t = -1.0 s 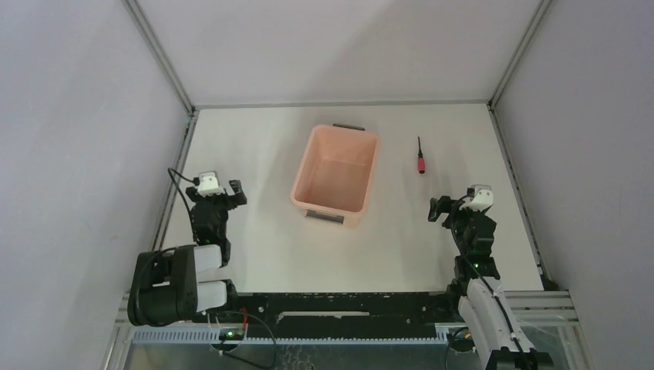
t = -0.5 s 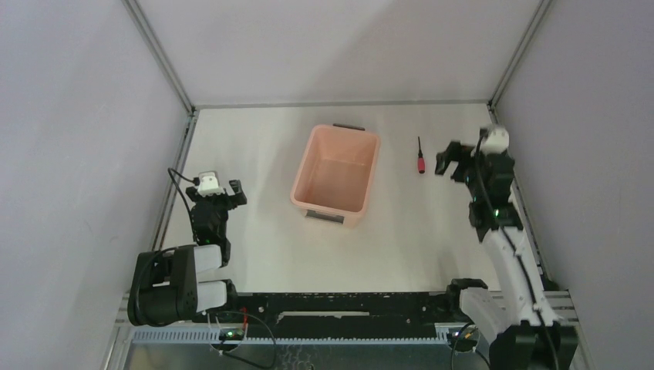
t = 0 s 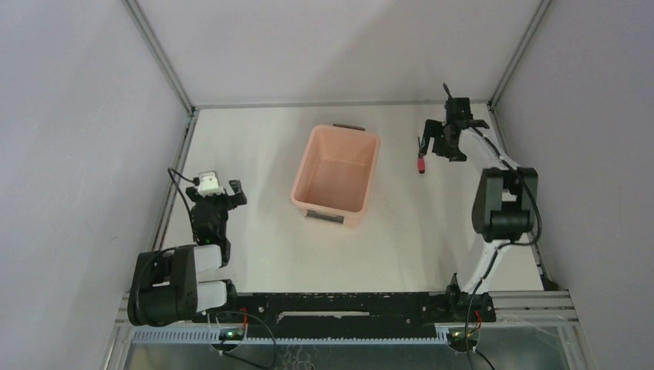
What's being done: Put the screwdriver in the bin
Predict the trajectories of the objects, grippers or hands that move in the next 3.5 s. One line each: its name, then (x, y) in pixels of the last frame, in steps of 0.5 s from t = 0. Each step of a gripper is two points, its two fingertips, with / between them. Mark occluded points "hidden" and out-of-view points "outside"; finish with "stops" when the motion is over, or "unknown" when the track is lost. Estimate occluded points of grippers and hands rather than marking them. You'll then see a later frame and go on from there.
red-handled screwdriver: (420, 155) (421, 156) (421, 148) (407, 122) (346, 158) (341, 181) (343, 186) (344, 188)
right gripper: (421, 154)/(438, 155) (414, 160)/(428, 160) (417, 153)/(426, 154) (402, 129)/(412, 130) (341, 166)/(351, 166) (356, 173)/(368, 175) (390, 152)/(407, 156) (438, 147)/(457, 153)

